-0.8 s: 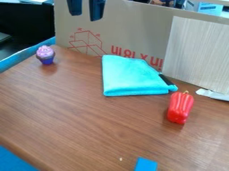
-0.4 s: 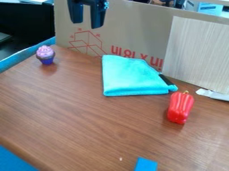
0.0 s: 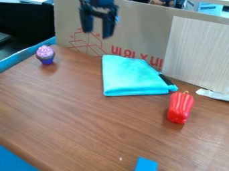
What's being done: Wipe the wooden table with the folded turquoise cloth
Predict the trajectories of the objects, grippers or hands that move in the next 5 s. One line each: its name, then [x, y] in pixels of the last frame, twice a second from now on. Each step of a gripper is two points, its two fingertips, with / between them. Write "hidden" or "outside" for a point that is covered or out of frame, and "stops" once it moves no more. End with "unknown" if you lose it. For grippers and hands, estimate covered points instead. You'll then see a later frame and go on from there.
folded turquoise cloth: [132, 77] [132, 77] [132, 77] [129, 80] [113, 93] [101, 105] [102, 100] [104, 94] [106, 89] [88, 112] [81, 118]
black robot gripper: [88, 32]/[107, 37] [99, 47]/[118, 54] [111, 62]/[128, 70] [111, 76]/[129, 84] [95, 88]/[112, 98] [78, 98]/[94, 108] [80, 93]/[96, 103] [82, 88]/[99, 97] [84, 84]/[101, 91] [66, 101]/[82, 113] [63, 100]/[79, 112]

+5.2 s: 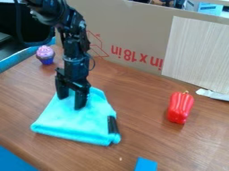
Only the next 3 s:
folded turquoise cloth: [79, 118] [92, 98] [97, 90] [85, 105] [64, 126] [52, 134] [62, 122]
black robot gripper: [63, 98]/[79, 109] [73, 83]/[91, 90] [82, 75]/[101, 81] [73, 88]/[90, 95] [57, 103]/[73, 115] [49, 110]/[64, 123] [55, 100]/[71, 111]

